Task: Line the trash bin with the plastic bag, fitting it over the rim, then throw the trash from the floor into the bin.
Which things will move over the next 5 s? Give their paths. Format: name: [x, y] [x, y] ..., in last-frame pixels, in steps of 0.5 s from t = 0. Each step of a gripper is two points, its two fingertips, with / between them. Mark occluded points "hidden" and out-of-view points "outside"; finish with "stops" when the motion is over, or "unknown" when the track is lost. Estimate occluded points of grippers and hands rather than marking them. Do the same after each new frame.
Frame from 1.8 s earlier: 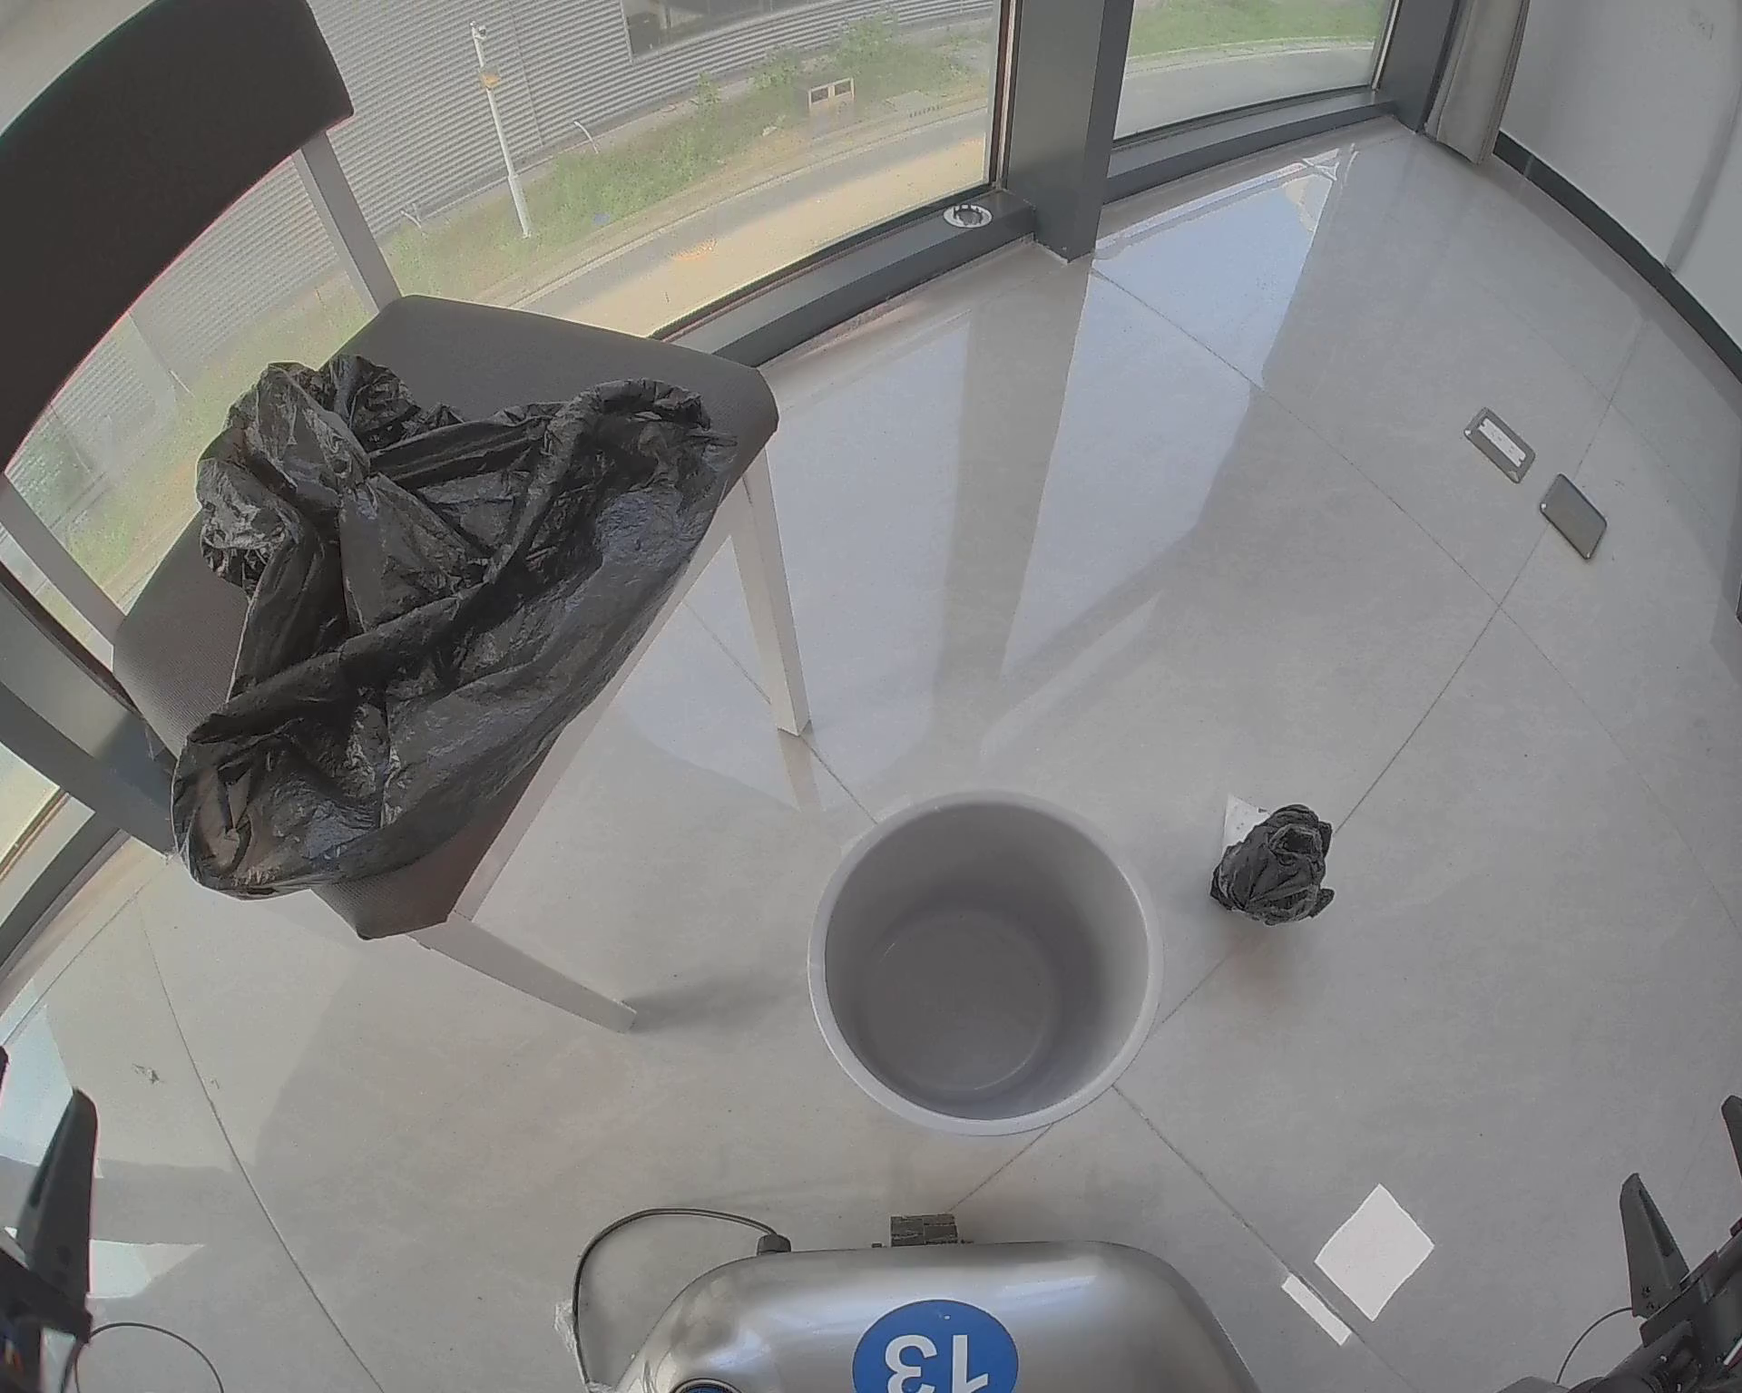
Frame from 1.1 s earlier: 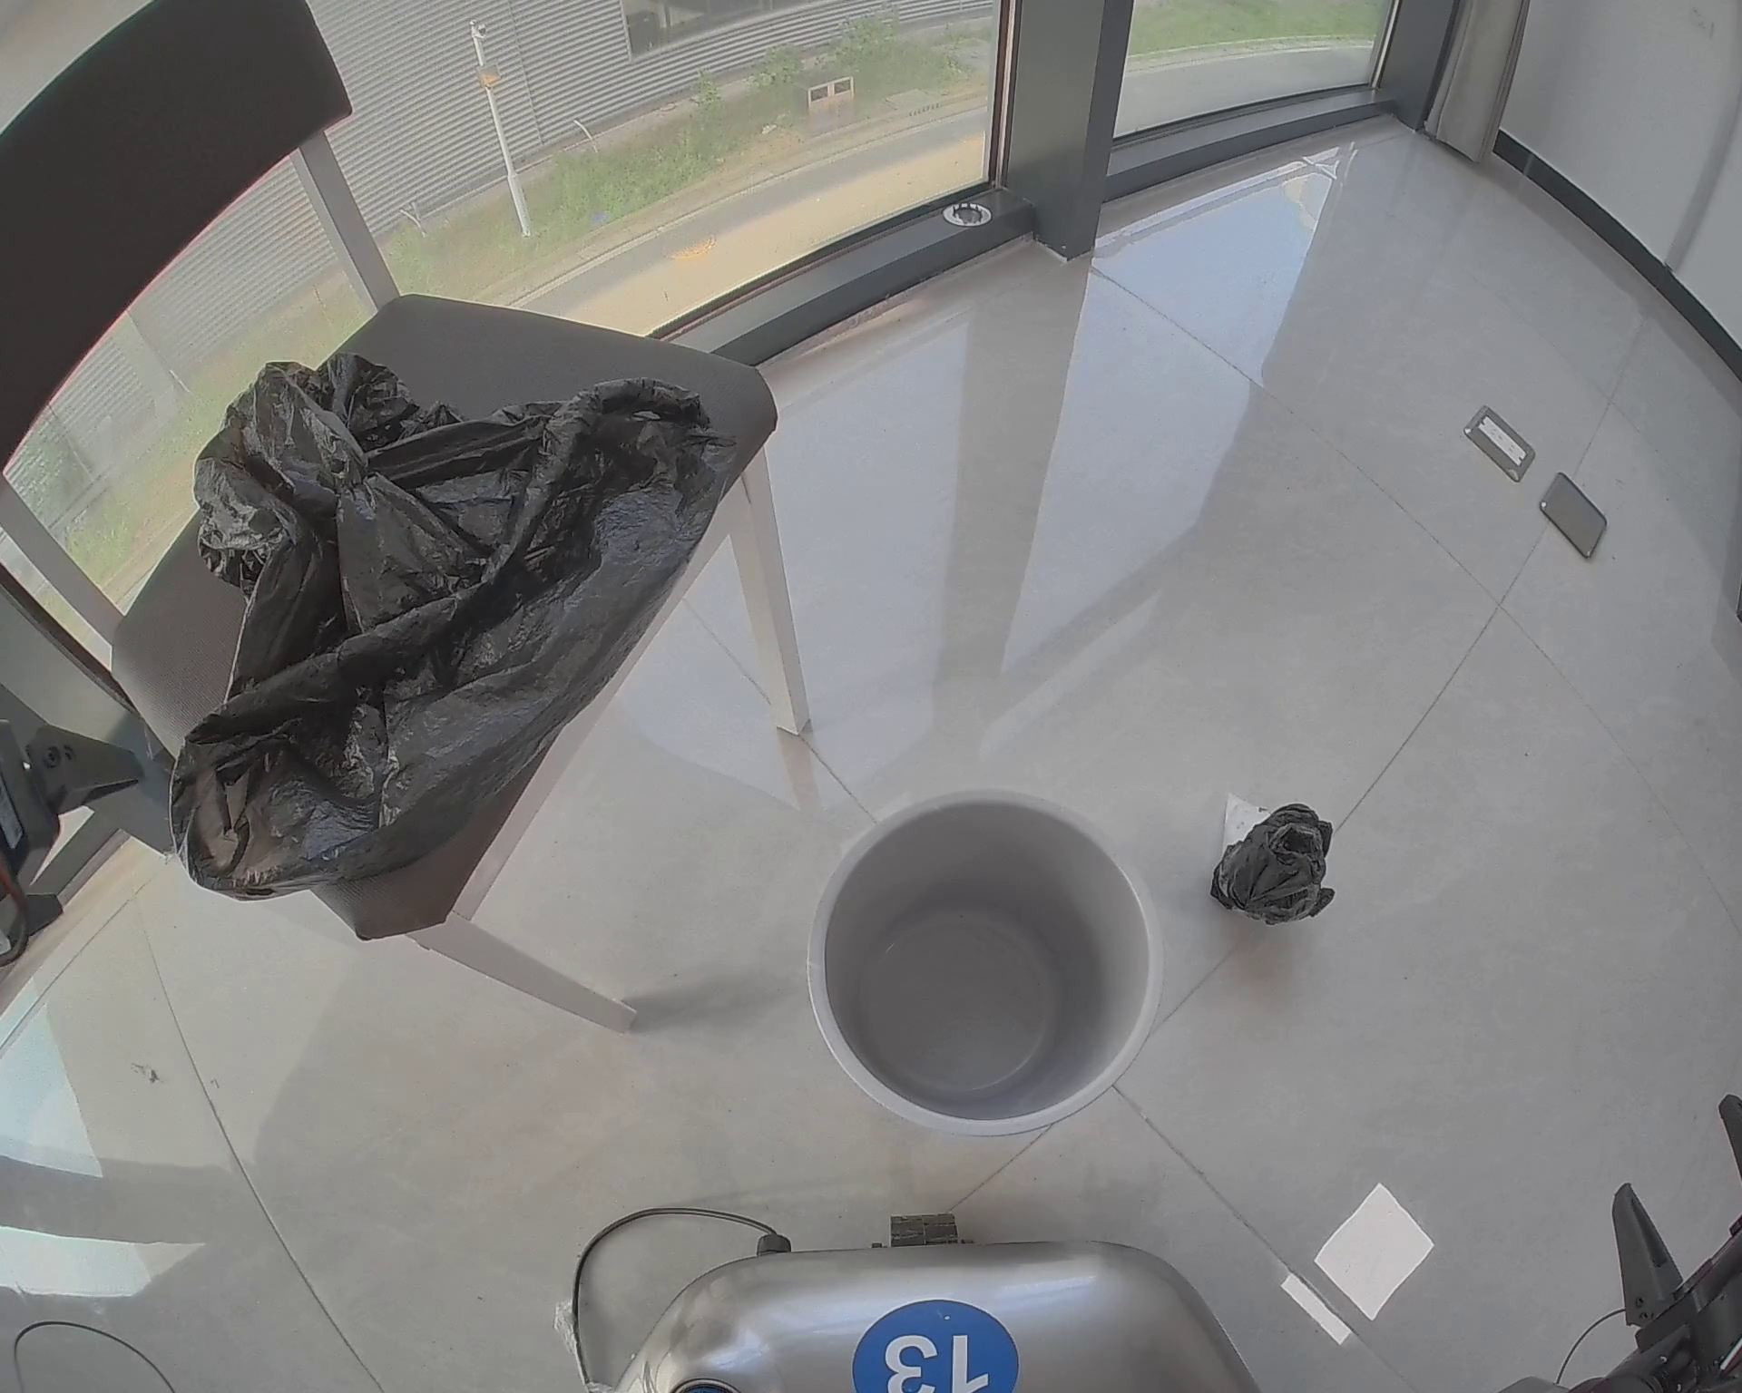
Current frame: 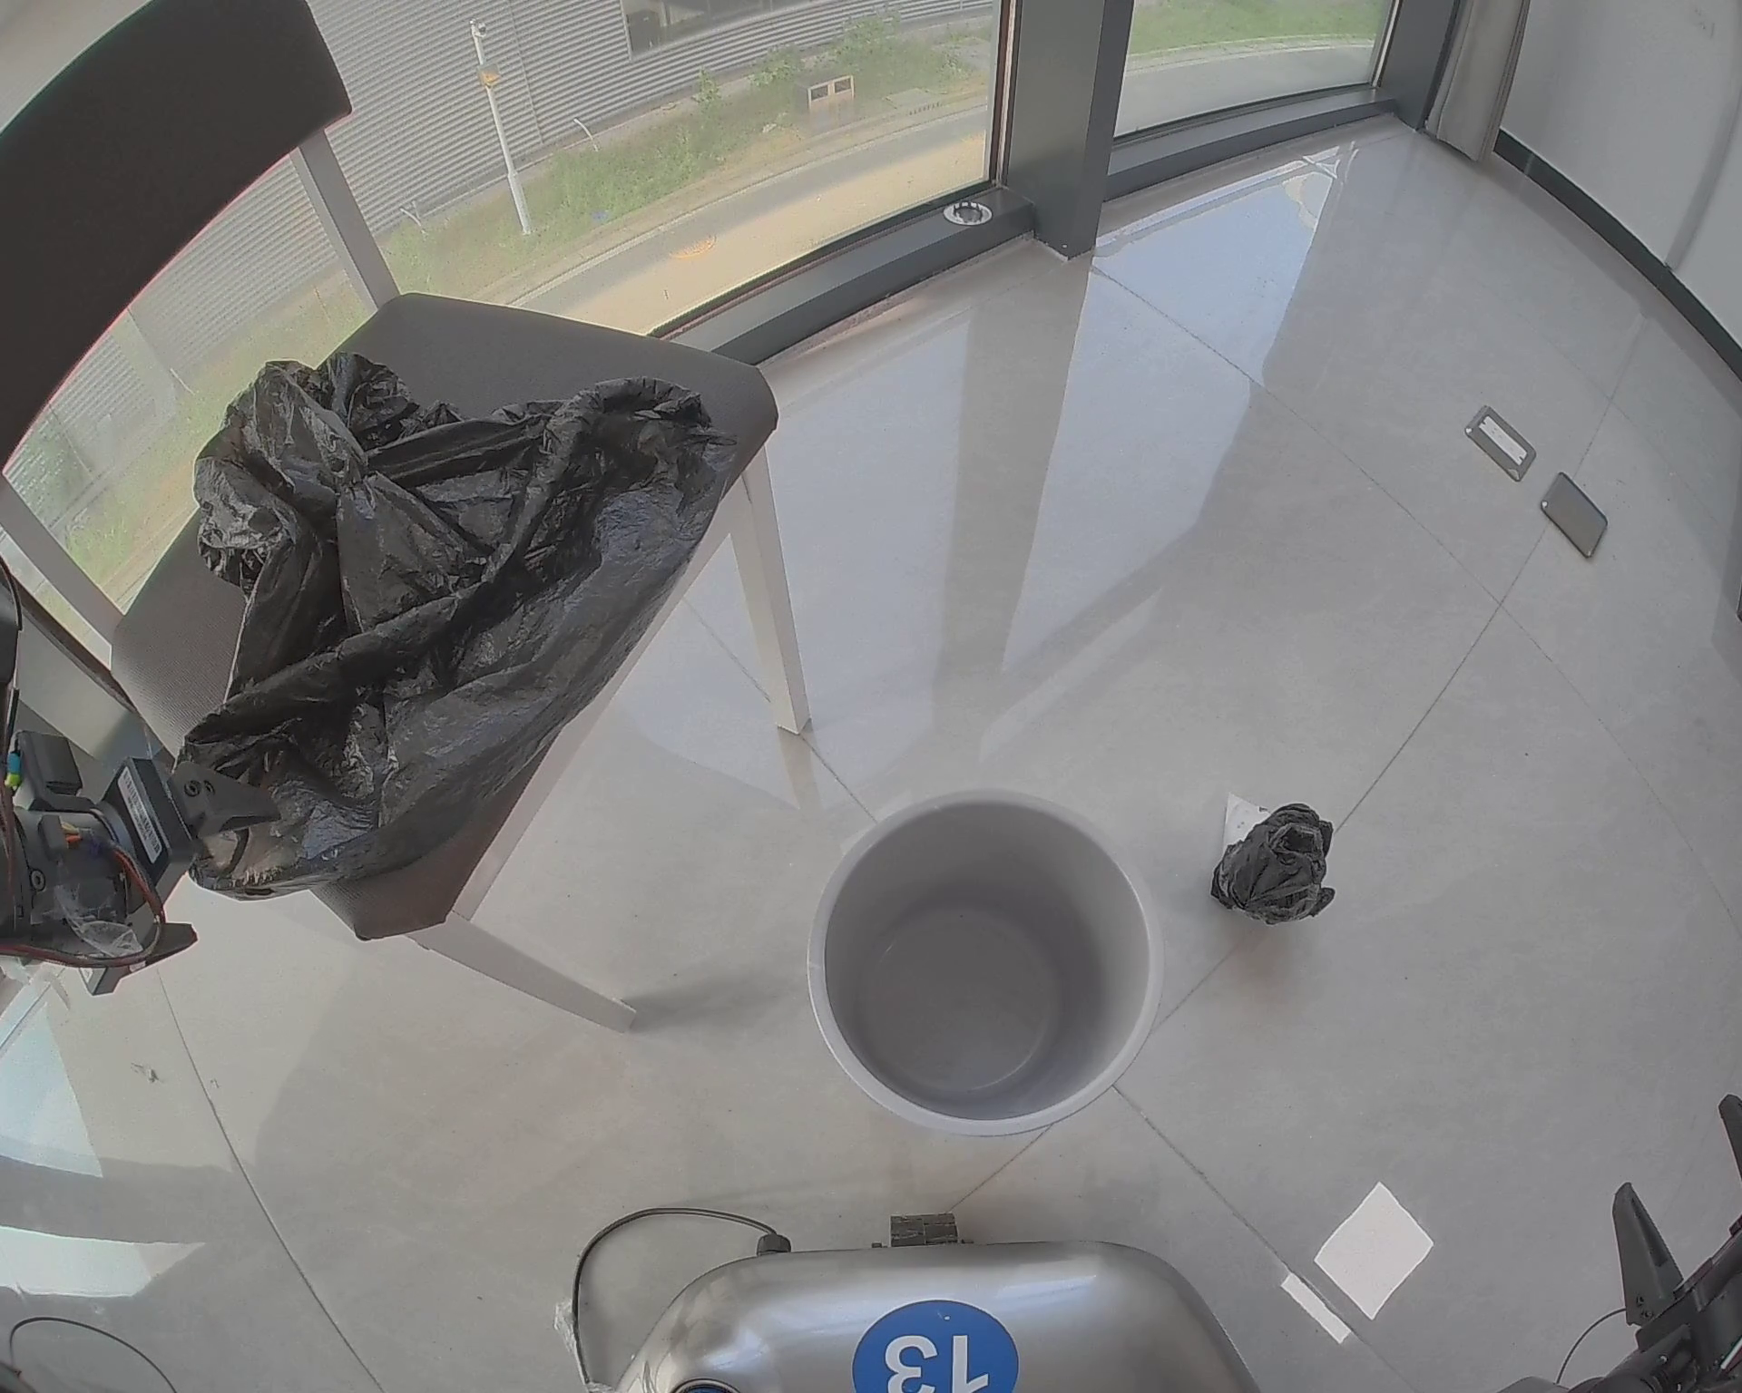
black plastic bag: [435, 612] [437, 612] [437, 612] [437, 601] [474, 583] [499, 565] [547, 490] [754, 762] [710, 527] [738, 509] [764, 489]
robot's left gripper: [194, 936]/[278, 826] [223, 922]/[303, 814] [246, 848]/[249, 844] [183, 832]/[186, 827] [210, 756]/[214, 751] [269, 580]/[274, 575] [422, 220]/[430, 210] [696, 494]/[709, 489] [651, 271]/[663, 262] [727, 364]/[739, 359] [692, 209]/[704, 201]
robot's right gripper: [1632, 1182]/[1727, 1103] [1631, 1183]/[1728, 1102] [1631, 1183]/[1728, 1102] [1630, 1183]/[1727, 1102] [1630, 1183]/[1726, 1103] [1639, 1181]/[1729, 1097] [1640, 1097]/[1727, 994] [1492, 952]/[1581, 839] [1404, 1048]/[1497, 901] [1452, 1176]/[1549, 1036] [1464, 1110]/[1554, 954]

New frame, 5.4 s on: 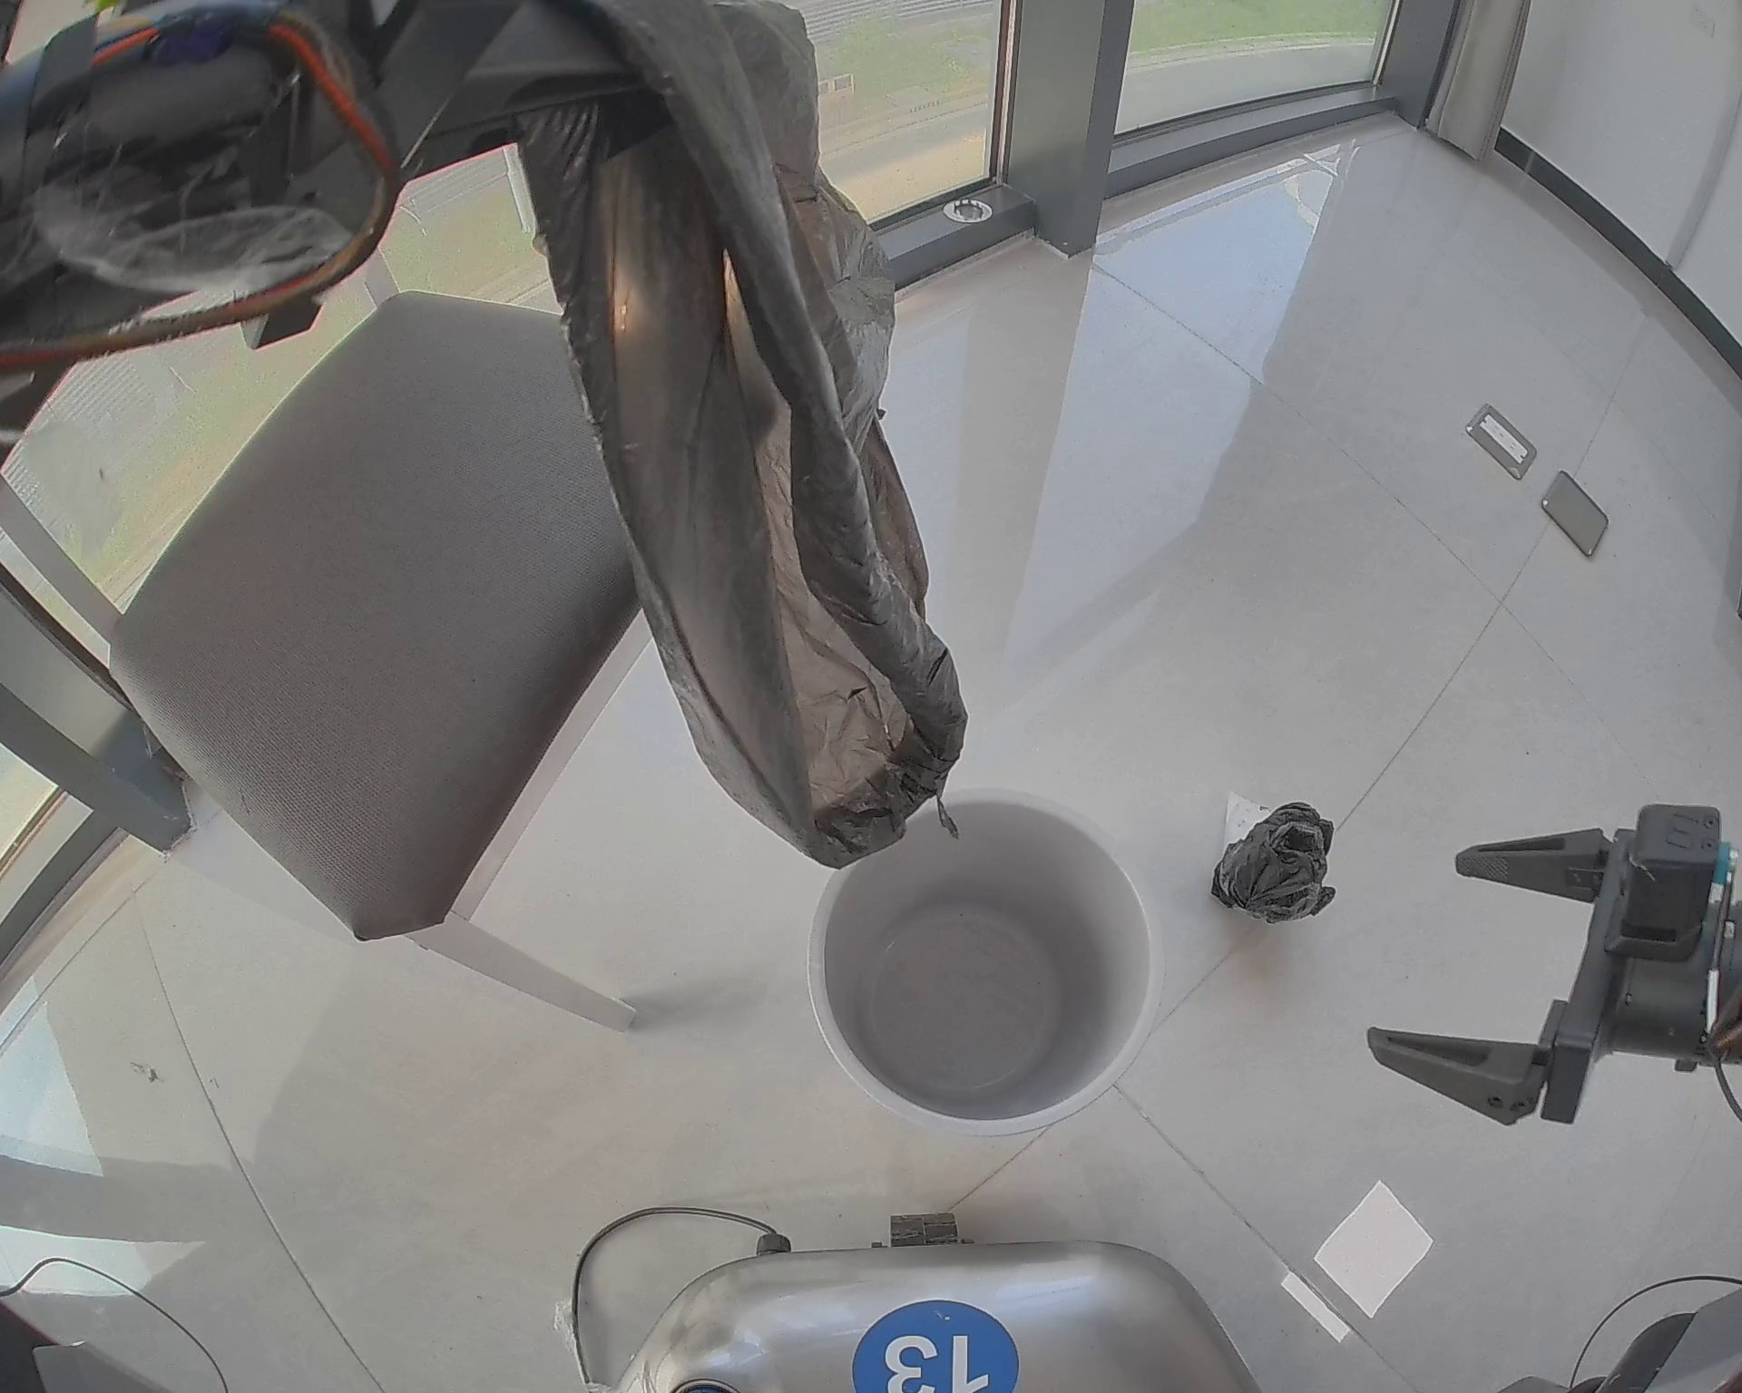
black plastic bag: [762, 422] [795, 403] [827, 378] [836, 360] [835, 372] [844, 455] [872, 690] [900, 925] [969, 1070] [1097, 1077] [1124, 1045]
robot's left gripper: [695, 80]/[706, 71] outside outside outside outside outside [803, 670]/[817, 669] [737, 978]/[750, 982] [784, 1021]/[796, 1025] [1052, 1013]/[1063, 1015] [1027, 955]/[1036, 954]
robot's right gripper: [1379, 1032]/[1462, 867] [1196, 904]/[1290, 760] [1029, 790]/[1146, 662] [919, 684]/[1061, 581] [907, 643]/[1017, 579] [971, 742]/[978, 737] [1195, 1125]/[1200, 1118] [1259, 1273]/[1264, 1266] [1095, 1183]/[1100, 1177] [1223, 1224]/[1228, 1219] [1290, 1185]/[1295, 1181]

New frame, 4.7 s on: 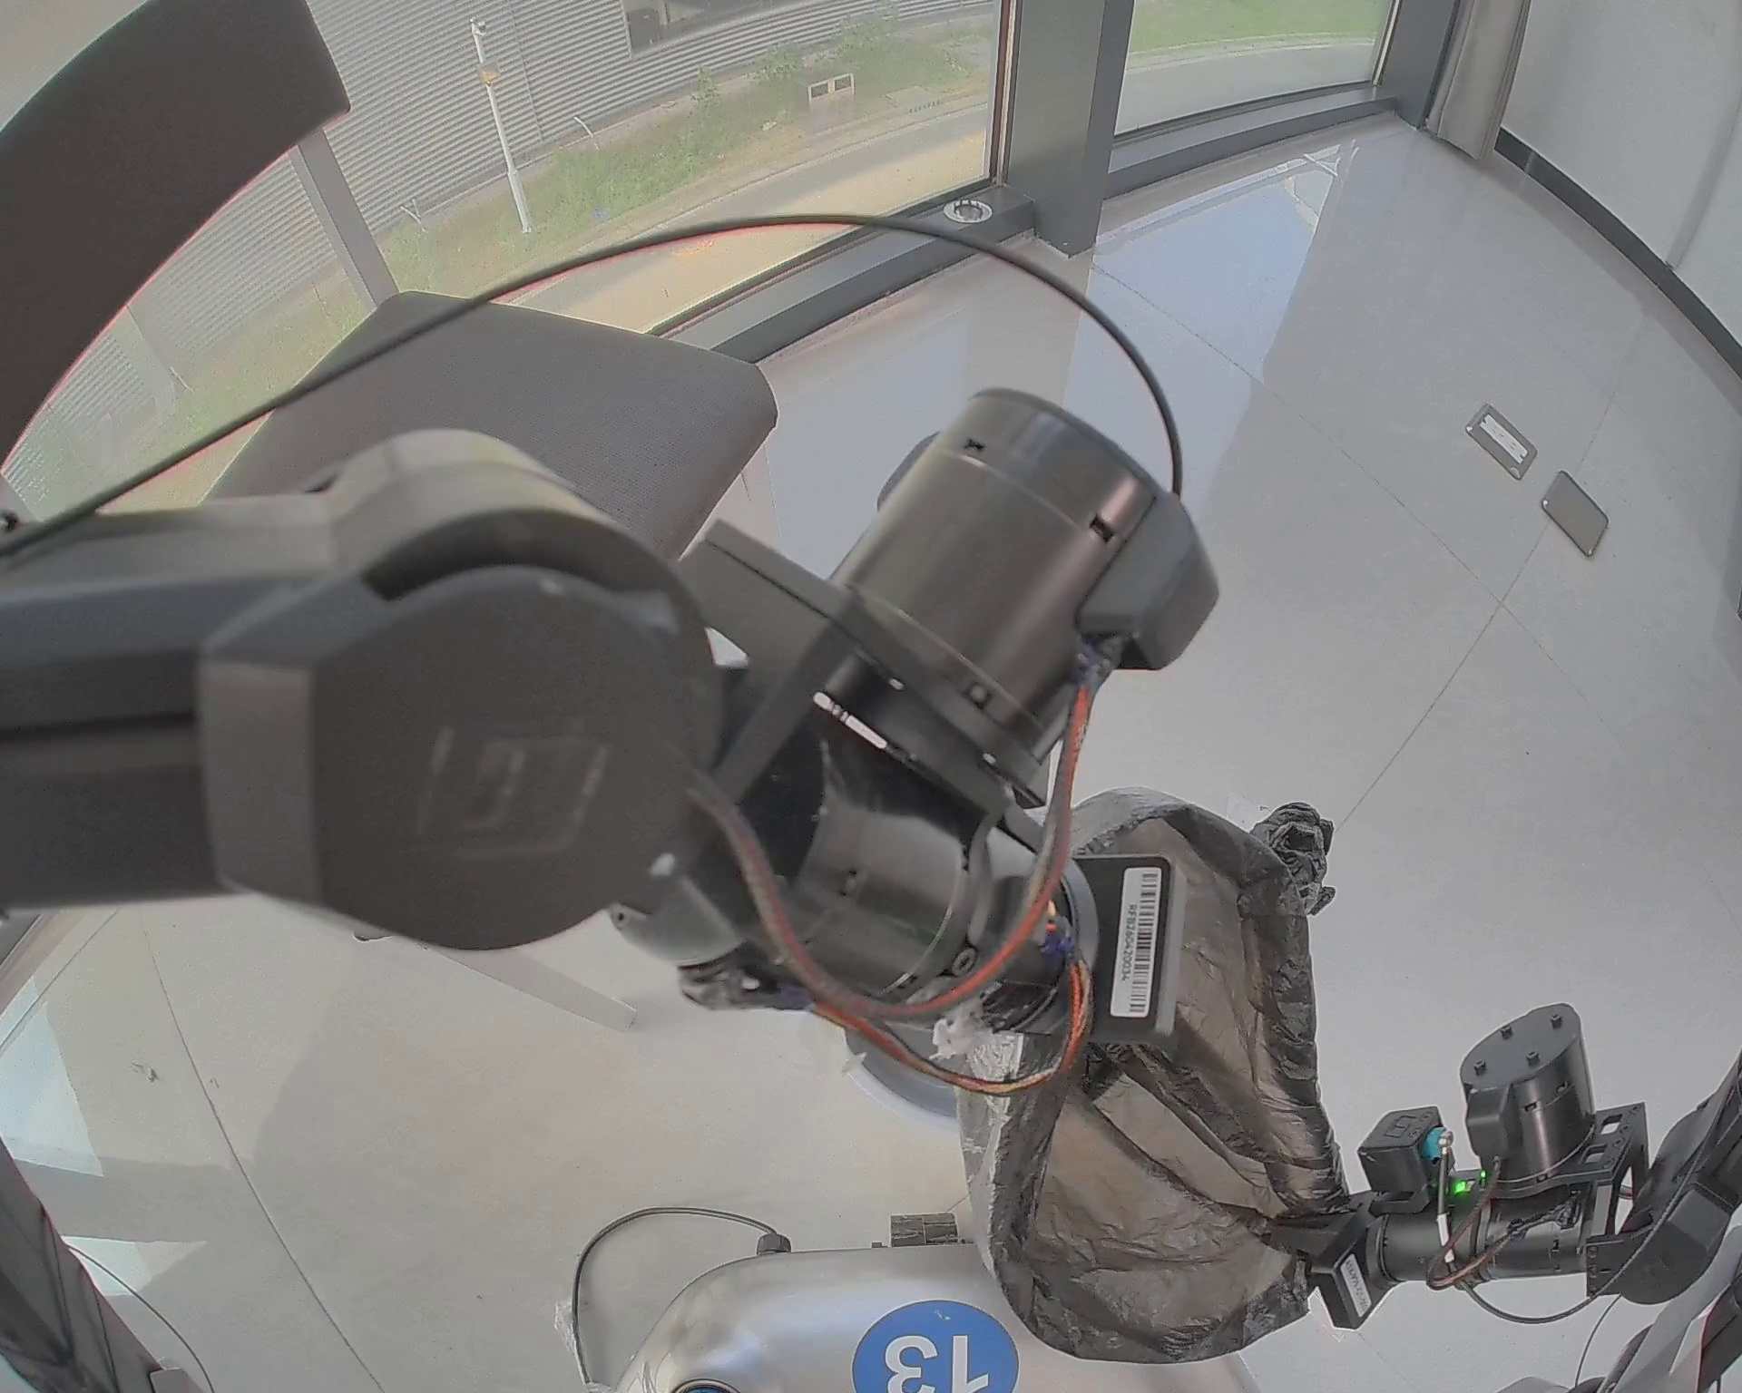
black plastic bag: [1149, 1080] [1108, 1022] [1067, 964] [1024, 907] [1045, 930] [1055, 971] [1048, 970] [1038, 957] [1028, 932] [1028, 945] [1036, 933]
robot's left gripper: [1085, 999]/[1095, 1000] [979, 936]/[988, 935] [863, 908]/[871, 908] [869, 854]/[875, 857] [814, 926]/[820, 930] [812, 943]/[818, 945] [787, 959]/[795, 962] [817, 958]/[824, 960] [756, 917]/[762, 918] [858, 937]/[865, 938] [872, 914]/[879, 914]
robot's right gripper: [1275, 1227]/[1279, 1222] [1286, 1168]/[1291, 1163] [1198, 969]/[1203, 966] [1188, 909]/[1193, 906] [1203, 935]/[1208, 931] [1301, 962]/[1306, 958] [1305, 1009]/[1309, 1004] [1267, 955]/[1272, 951] [1229, 888]/[1234, 885] [1173, 882]/[1178, 878] [1158, 859]/[1227, 815]

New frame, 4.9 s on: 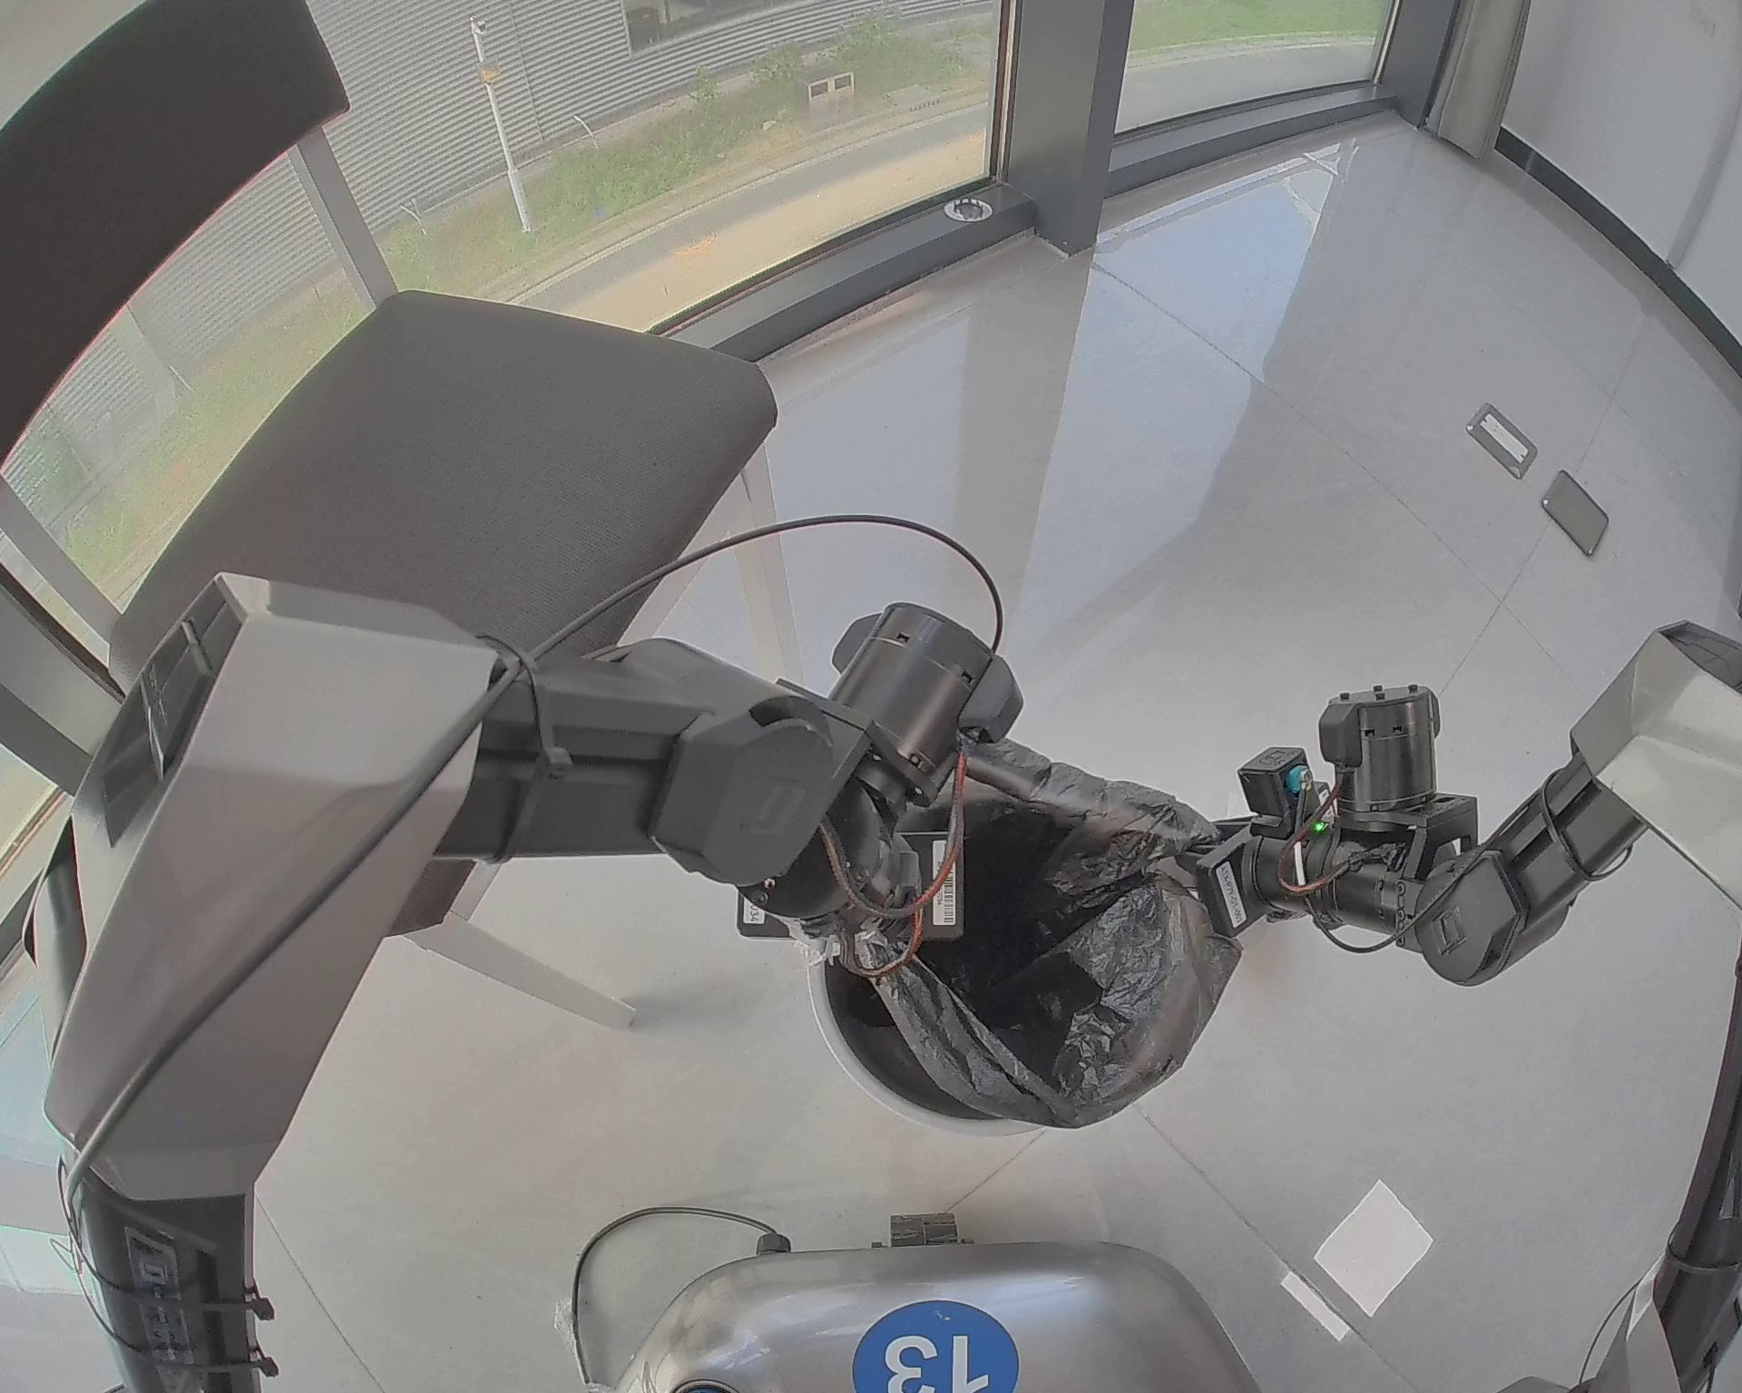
black plastic bag: [1040, 933] [1023, 932] [1001, 939] [1000, 954] [1026, 959] stops
grey round trash bin: [983, 960] [983, 960] [983, 960] [997, 964] [1018, 969] stops
crumpled black and white trash bundle: hidden hidden [1271, 860] [1271, 860] [1271, 860] [1271, 860] [1271, 860] [1271, 860] [1273, 860] [1287, 843] [1309, 816]
robot's left gripper: [871, 917]/[879, 918] [863, 908]/[870, 907] [792, 930]/[799, 930] [754, 976]/[764, 976] [694, 962]/[843, 963] [713, 970]/[886, 982] [709, 903]/[895, 912] [708, 793]/[906, 802] [716, 768]/[918, 775] [723, 748]/[925, 748] [734, 766]/[932, 770]
robot's right gripper: [1177, 852]/[1206, 833] [1147, 861]/[1252, 790] [1191, 912]/[1300, 823] [1213, 916]/[1322, 824] [1274, 931]/[1381, 841] [1360, 891]/[1462, 822] [1337, 874]/[1432, 821] [1280, 870]/[1369, 826] [1255, 852]/[1342, 815] [1256, 835]/[1317, 812] [1288, 828]/[1292, 827]

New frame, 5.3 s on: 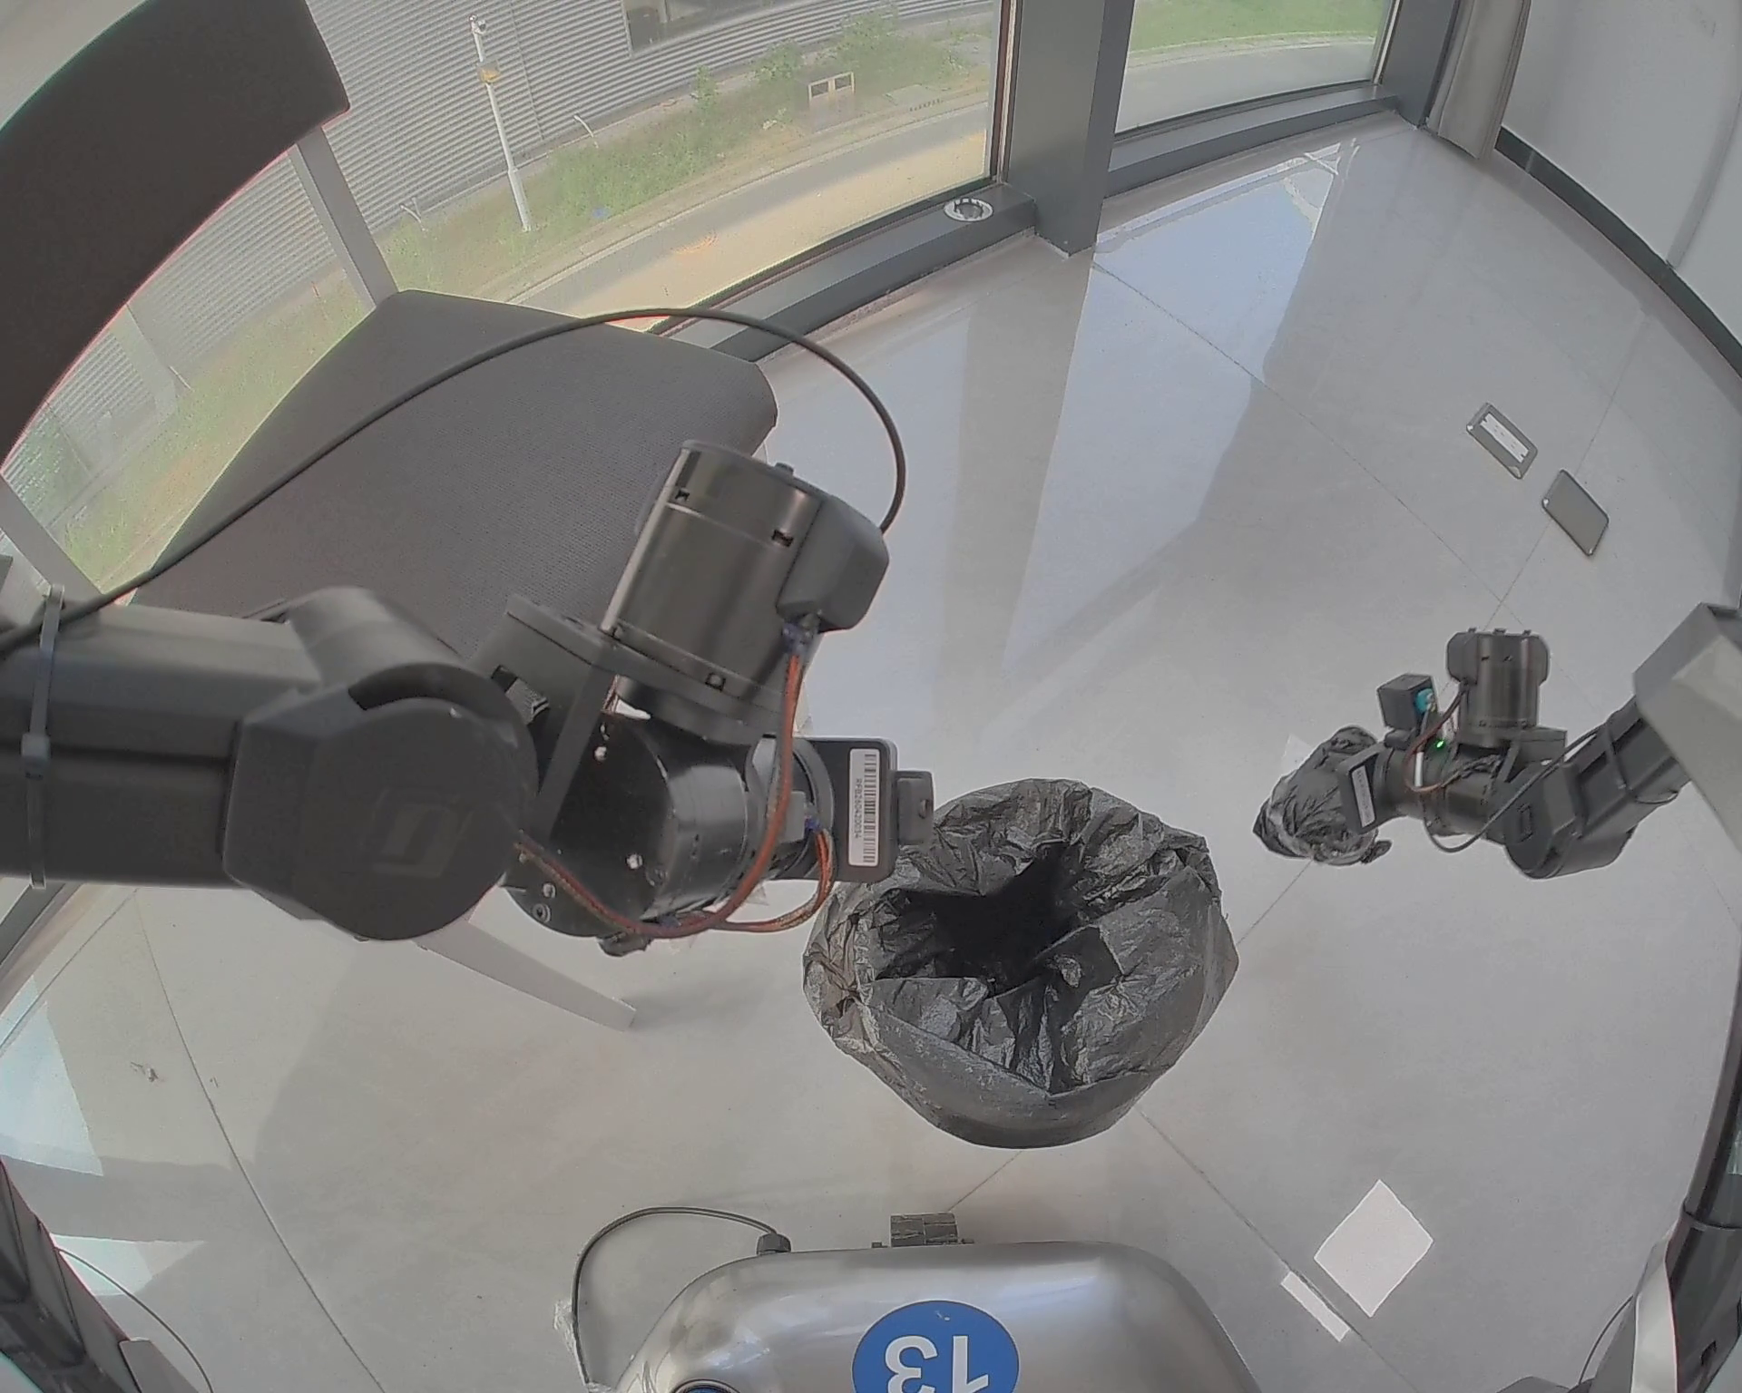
crumpled black and white trash bundle: [1323, 800] [1268, 833] [1206, 867] [1114, 901] [1036, 930] [1016, 939] [999, 943] [1002, 952] [1013, 960] stops
robot's left gripper: [724, 806]/[919, 816] [703, 866]/[891, 887] [709, 886]/[896, 910] [695, 860]/[884, 879] [672, 842]/[864, 856] [655, 842]/[846, 854] [640, 864]/[830, 881] [639, 856]/[830, 872] [641, 810]/[834, 829] [470, 516]/[665, 500] [0, 486]/[132, 472]
robot's right gripper: [1334, 758]/[1339, 756] [1366, 671]/[1370, 667] [1198, 826]/[1202, 819] [1073, 877]/[1077, 871] [1036, 902]/[1040, 898] [1018, 917]/[1022, 912] [981, 935]/[984, 931] [951, 963]/[1004, 909] [1037, 874]/[1131, 786] [1399, 757]/[1506, 668] outside

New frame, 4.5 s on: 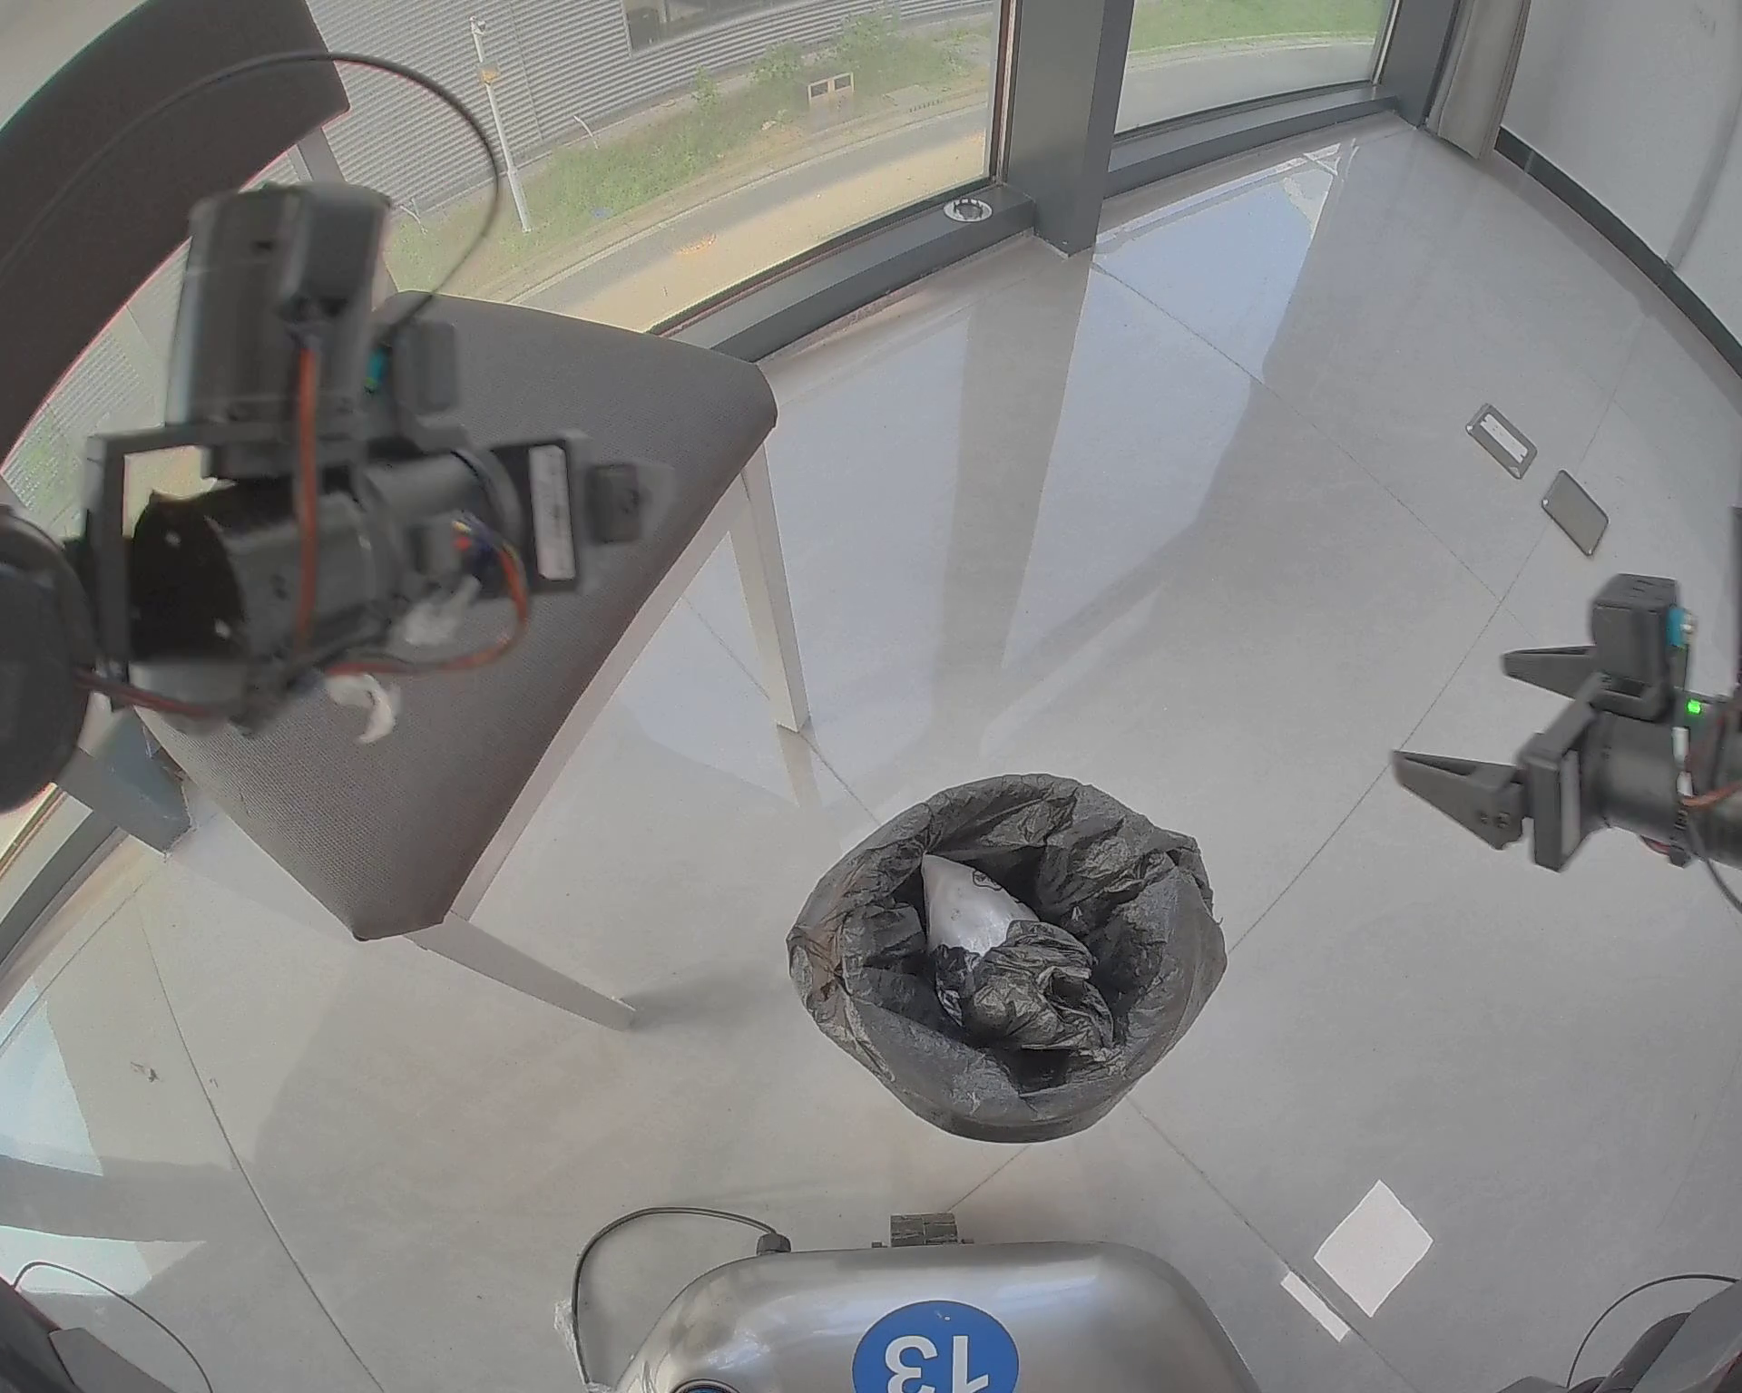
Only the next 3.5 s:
robot's left gripper: [470, 516]/[665, 500] [0, 486]/[132, 472] outside outside outside [76, 1172]/[201, 1235] stops
robot's right gripper: [1399, 757]/[1506, 668] outside outside [1663, 1152]/outside [1658, 1157]/outside [1645, 1173]/[1740, 1083] stops

